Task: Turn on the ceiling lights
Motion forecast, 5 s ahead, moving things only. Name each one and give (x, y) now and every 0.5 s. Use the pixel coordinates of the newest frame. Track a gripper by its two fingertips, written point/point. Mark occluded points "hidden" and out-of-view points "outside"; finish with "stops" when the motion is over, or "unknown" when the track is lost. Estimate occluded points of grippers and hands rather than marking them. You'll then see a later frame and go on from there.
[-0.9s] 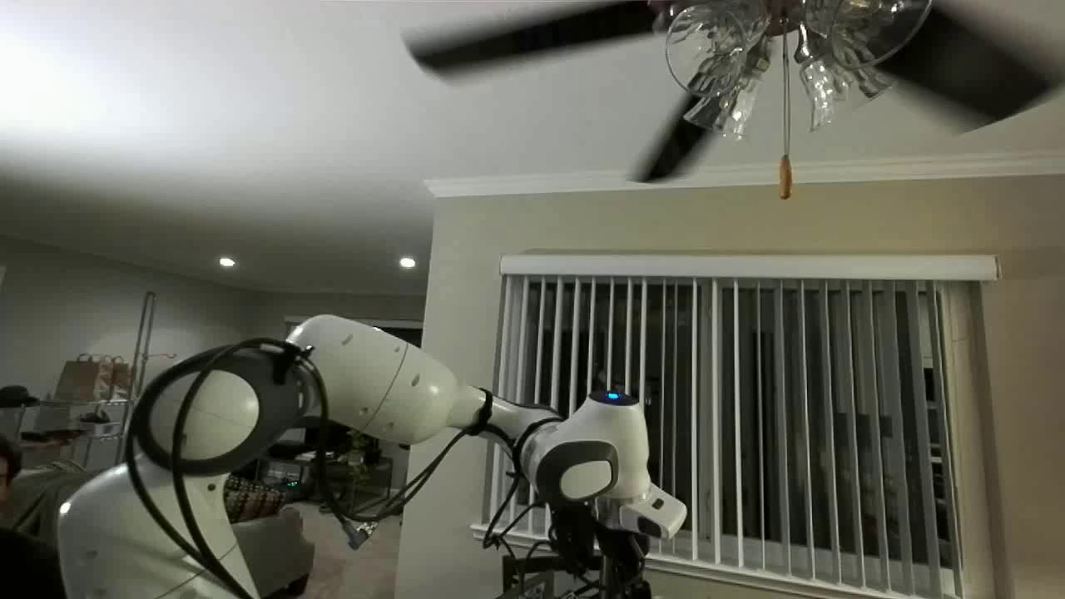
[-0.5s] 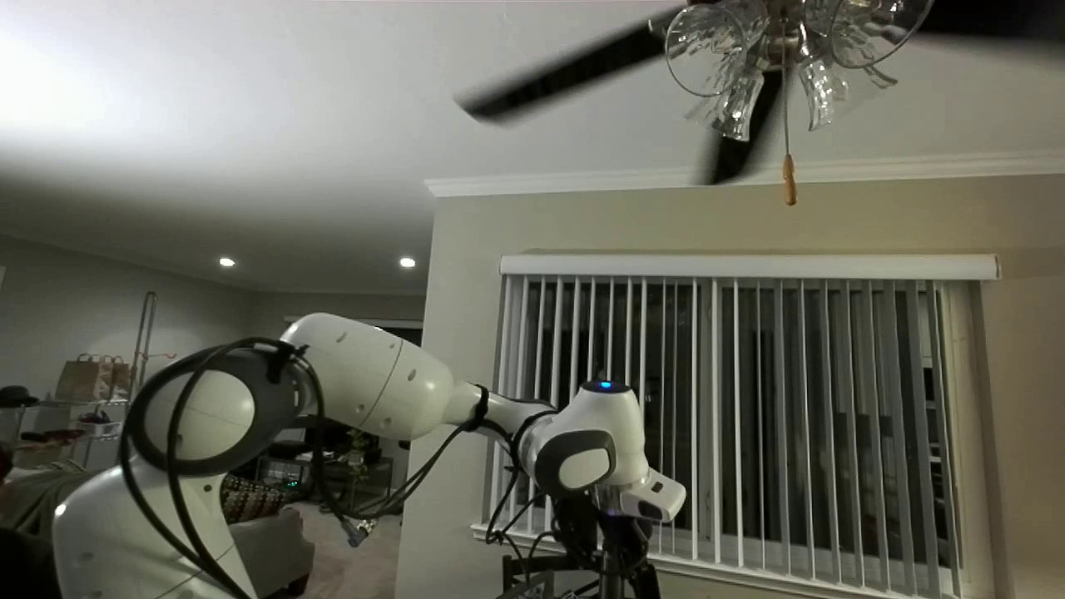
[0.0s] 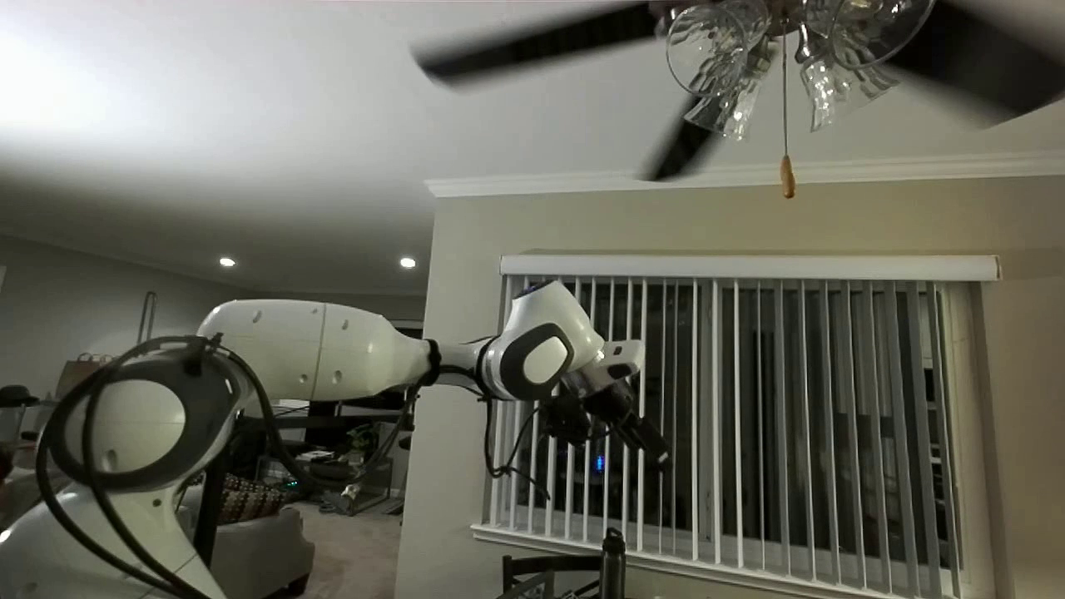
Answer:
black robot gripper: (667, 464)/(652, 454) (690, 410)/(675, 404) (713, 356)/(698, 353) (729, 295)/(712, 302) (739, 229)/(719, 252) (736, 195)/(717, 221) (763, 168)/(745, 199) (783, 176)/(763, 207) (795, 171)/(777, 199) (805, 172)/(790, 195) (814, 175)/(802, 191)

